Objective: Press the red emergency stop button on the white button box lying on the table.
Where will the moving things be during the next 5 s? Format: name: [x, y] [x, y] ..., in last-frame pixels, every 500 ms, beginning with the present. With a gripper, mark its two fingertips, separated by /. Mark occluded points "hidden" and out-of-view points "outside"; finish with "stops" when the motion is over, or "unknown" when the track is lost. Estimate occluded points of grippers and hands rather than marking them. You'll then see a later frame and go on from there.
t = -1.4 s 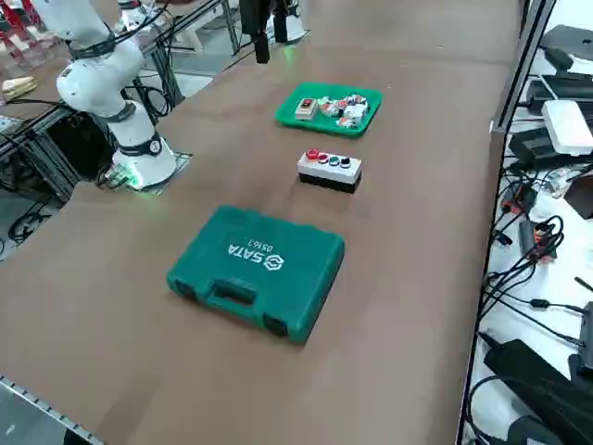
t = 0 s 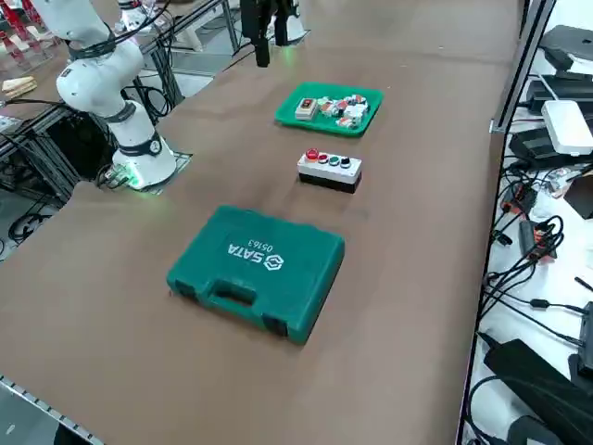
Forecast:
black robot gripper: [263, 66]/[282, 44] [264, 70]/[280, 50] [264, 73]/[279, 55] [264, 76]/[273, 66] [273, 87]/[278, 82] [292, 106]/[296, 101] [307, 124]/[309, 121] [310, 143]/[312, 139] [311, 149]/[313, 146] [312, 152]/[314, 148] [312, 154]/[314, 150]

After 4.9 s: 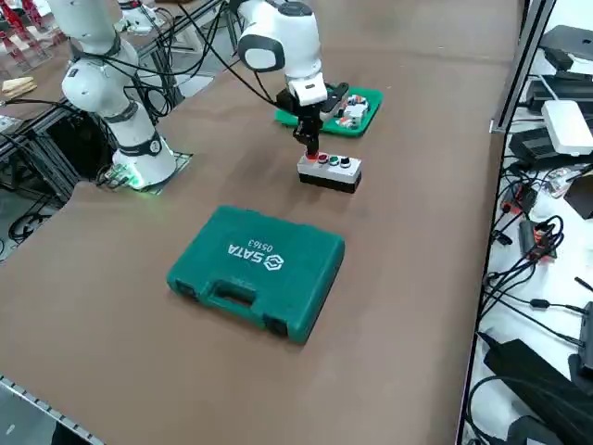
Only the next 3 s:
black robot gripper: [312, 154]/[314, 150] [312, 155]/[315, 151] [312, 155]/[315, 151] [307, 146]/[312, 141] [292, 118]/[304, 107] [276, 89]/[296, 73] [269, 75]/[292, 56]

